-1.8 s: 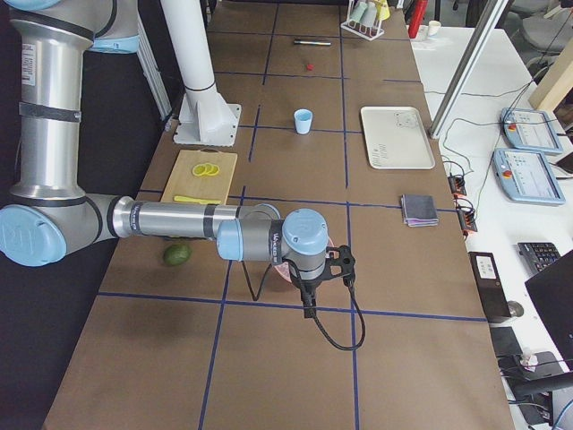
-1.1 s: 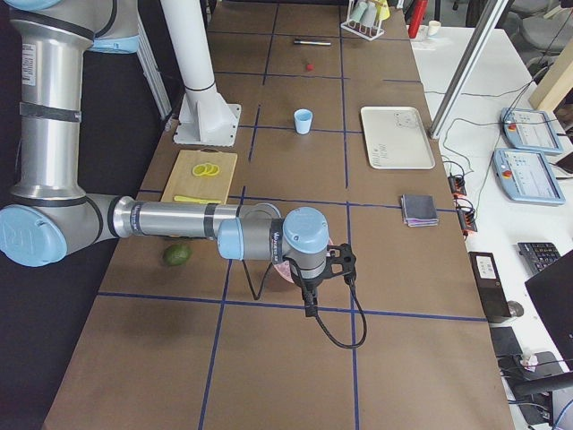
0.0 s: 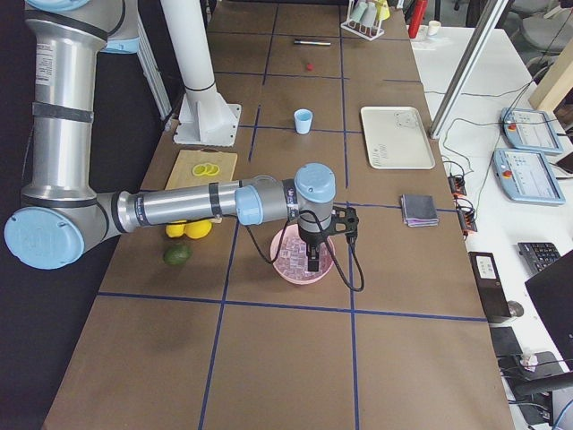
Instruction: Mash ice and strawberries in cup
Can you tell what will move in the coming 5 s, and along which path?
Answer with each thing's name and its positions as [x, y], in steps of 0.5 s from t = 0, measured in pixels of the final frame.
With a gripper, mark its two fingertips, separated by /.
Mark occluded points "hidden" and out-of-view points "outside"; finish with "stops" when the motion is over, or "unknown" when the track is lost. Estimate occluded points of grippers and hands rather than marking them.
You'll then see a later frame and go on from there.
clear ice cube: [300, 268] [300, 268] [300, 268] [300, 268] [300, 268] [300, 268] [300, 268] [300, 267] [301, 257] [301, 246] [320, 205]
robot's right gripper: [313, 239]/[313, 268] [305, 240]/[305, 260] [298, 245]/[299, 262] [294, 248]/[296, 264] [293, 250]/[294, 265] [292, 253]/[293, 267] [293, 254]/[295, 268] [294, 255]/[295, 268] [294, 258]/[295, 264] [293, 249]/[294, 255] [318, 205]/[319, 210]

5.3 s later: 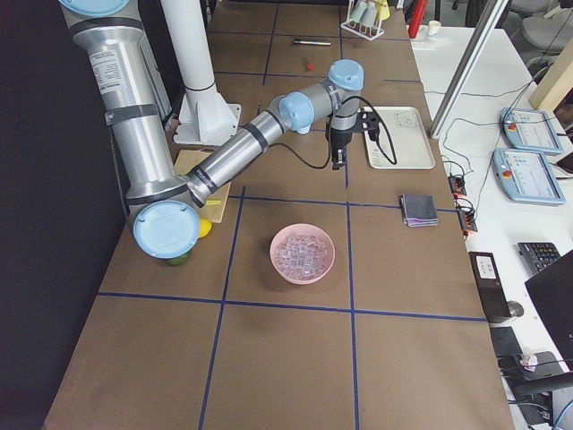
clear ice cube: [338, 168] [331, 144] [324, 120] [318, 108] [311, 109] [307, 110] hidden hidden hidden hidden hidden
robot's right gripper: [334, 165]/[335, 170] [334, 118]/[334, 123] [326, 104]/[326, 108] [317, 105]/[316, 108] [309, 108]/[309, 111] [307, 109]/[307, 113] [306, 107]/[306, 114] [308, 96]/[307, 111] [322, 101]/[321, 118] [334, 132]/[334, 152] [324, 177]/[325, 200]

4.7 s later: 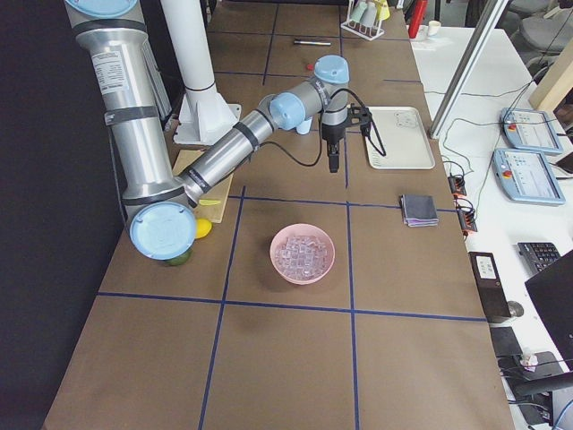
robot's right gripper: [332, 151]/[333, 173] [318, 194]/[319, 218] [315, 219]/[315, 242] [312, 239]/[313, 255] [311, 248]/[312, 263] [308, 249]/[310, 264] [308, 252]/[309, 265] [308, 252]/[309, 265] [308, 254]/[309, 267] [306, 255]/[308, 268] [306, 258]/[307, 268]

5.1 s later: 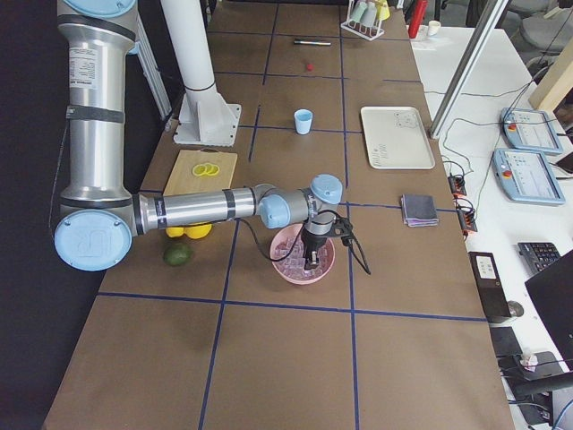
clear ice cube: [311, 269] [308, 253] [308, 199] [307, 140] [306, 119] [304, 117] [302, 115] hidden hidden hidden hidden
robot's right gripper: [307, 259]/[307, 265] [305, 246]/[306, 252] [321, 191]/[322, 196] [313, 130]/[313, 135] [300, 109]/[300, 113] [297, 109]/[297, 112] [300, 110]/[300, 113] [303, 112]/[302, 115] [303, 108]/[302, 115] [304, 100]/[302, 113] [311, 96]/[308, 111]

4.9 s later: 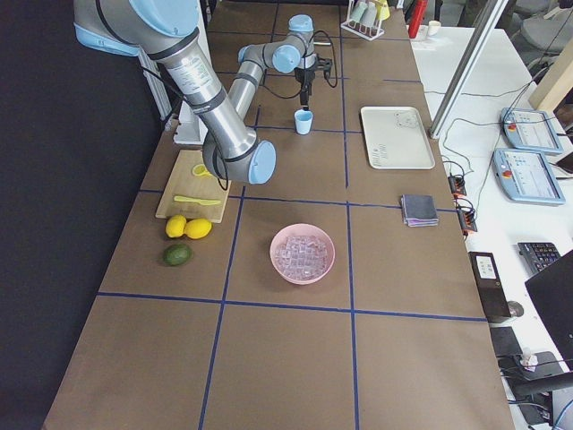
robot's right gripper: [309, 97]/[306, 111] [314, 104]/[312, 121] [311, 135]/[313, 155] [308, 177]/[309, 201] [306, 208]/[306, 231] [305, 225]/[303, 246] [307, 234]/[306, 248] [307, 238]/[305, 253] [305, 242]/[303, 257] stops

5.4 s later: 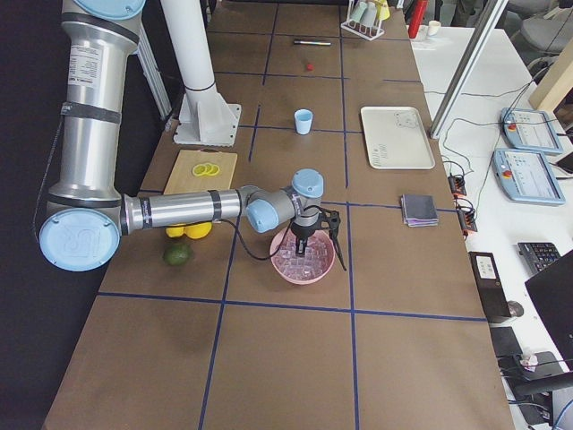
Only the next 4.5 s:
clear ice cube: [300, 255] [301, 244] [312, 200] [314, 145] [311, 119] [305, 108] [304, 111] [302, 113] [302, 114] hidden
robot's right gripper: [301, 244]/[300, 256] [303, 240]/[303, 247] [310, 200]/[309, 206] [318, 137]/[317, 142] [307, 107]/[307, 110] [306, 106]/[305, 110] [304, 109]/[303, 112] [303, 111]/[302, 114] [303, 108]/[302, 115] [308, 99]/[305, 112]

